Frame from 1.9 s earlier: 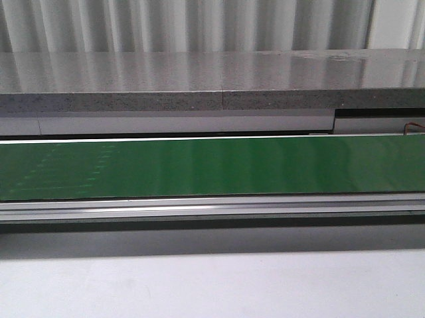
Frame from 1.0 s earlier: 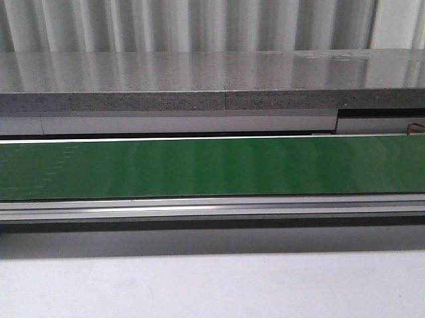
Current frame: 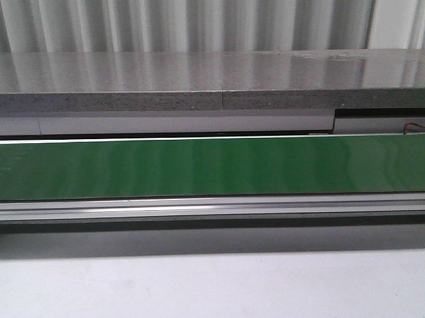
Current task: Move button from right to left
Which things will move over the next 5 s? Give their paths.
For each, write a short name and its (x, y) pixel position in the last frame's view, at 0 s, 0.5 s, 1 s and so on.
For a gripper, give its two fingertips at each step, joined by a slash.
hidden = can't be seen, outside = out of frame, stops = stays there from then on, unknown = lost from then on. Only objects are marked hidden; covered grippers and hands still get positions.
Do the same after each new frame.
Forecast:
yellow push button with blue base: hidden hidden hidden hidden hidden hidden hidden hidden (424, 139) (417, 141) (403, 146)

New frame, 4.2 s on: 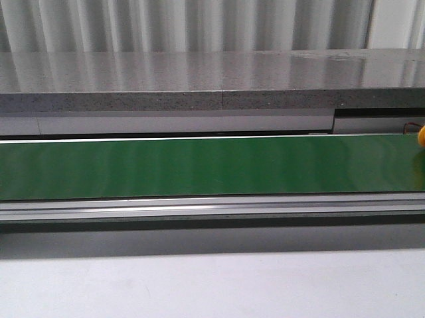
yellow push button with blue base: (424, 139) (411, 143) (398, 147) (382, 150) (358, 151) (331, 152) (306, 152) (281, 153) (255, 153) (231, 154) (205, 155)
robot's left gripper: outside outside outside outside outside outside outside outside outside outside (64, 103)/(124, 97)

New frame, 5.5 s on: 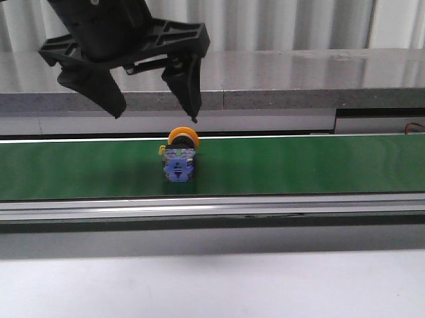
yellow push button with blue base: (180, 155) (154, 156) (105, 113) hidden hidden hidden hidden hidden hidden hidden hidden
robot's left gripper: (136, 124)/(192, 126) (138, 166)/(189, 173) (124, 155)/(149, 161) outside outside outside outside outside outside outside outside

